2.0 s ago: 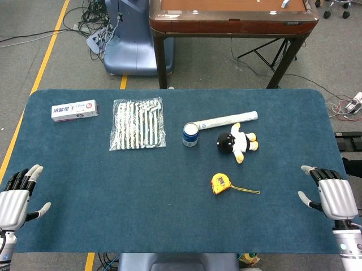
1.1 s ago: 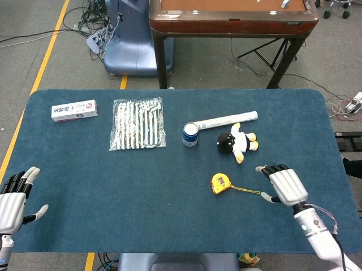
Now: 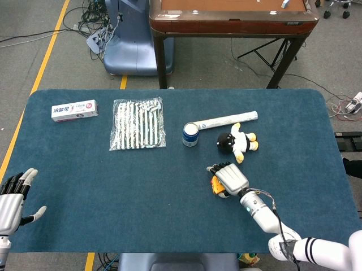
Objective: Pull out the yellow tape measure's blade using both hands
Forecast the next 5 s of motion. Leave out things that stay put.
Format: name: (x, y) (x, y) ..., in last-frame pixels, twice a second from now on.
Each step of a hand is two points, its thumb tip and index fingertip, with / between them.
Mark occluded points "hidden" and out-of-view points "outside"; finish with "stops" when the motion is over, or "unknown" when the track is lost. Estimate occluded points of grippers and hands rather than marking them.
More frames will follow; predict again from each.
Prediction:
yellow tape measure: (221, 183) (215, 181) (215, 180) (215, 180) (215, 180) (214, 178) (210, 177) (198, 172) (176, 167) (154, 167) (141, 166)
left hand: (46, 207)/(37, 171) (44, 208)/(34, 172) (44, 209)/(36, 173) (45, 209)/(36, 173) (44, 211)/(36, 174) (44, 211)/(36, 174) (45, 209)/(39, 172) (58, 191)/(55, 154) (77, 176)/(72, 139) (89, 170)/(82, 134) (100, 170)/(93, 135)
right hand: (219, 194)/(207, 168) (209, 188)/(199, 161) (219, 190)/(211, 164) (220, 190)/(214, 168) (218, 189)/(212, 167) (215, 188)/(209, 167) (212, 187)/(206, 165) (200, 181)/(194, 160) (179, 177)/(173, 154) (157, 178)/(151, 154) (144, 177)/(138, 153)

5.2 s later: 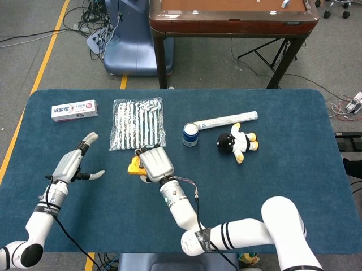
left hand: (104, 171)/(98, 136) (114, 174)/(109, 138) (121, 175)/(118, 138) (126, 175)/(122, 139) (128, 175)/(123, 139) (128, 174)/(122, 138) (127, 173)/(121, 138) (123, 171)/(116, 137) (117, 170)/(110, 137) (113, 168)/(108, 142) (111, 166)/(109, 149)

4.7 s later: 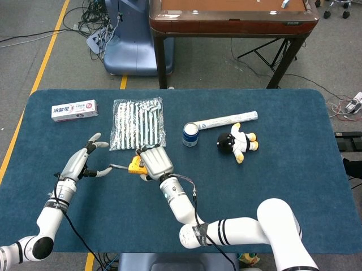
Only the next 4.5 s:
yellow tape measure: (139, 165) (139, 164) (139, 163) (139, 163) (143, 163) (150, 165) (163, 168) (180, 168) (200, 171) (211, 175)
left hand: (112, 167)/(108, 145) (110, 165)/(109, 152) (109, 163)/(110, 158) (109, 162)/(110, 160) (104, 160)/(105, 158) (98, 159)/(99, 157) (91, 160)/(92, 158) (86, 160)/(88, 158) (86, 161)/(87, 159) (91, 165)/(93, 163)
right hand: (141, 175)/(136, 152) (141, 174)/(136, 151) (141, 173)/(137, 150) (141, 172)/(137, 149) (145, 173)/(140, 150) (151, 175)/(147, 152) (165, 178)/(160, 154) (182, 178)/(177, 155) (201, 182)/(196, 158) (212, 185)/(207, 161)

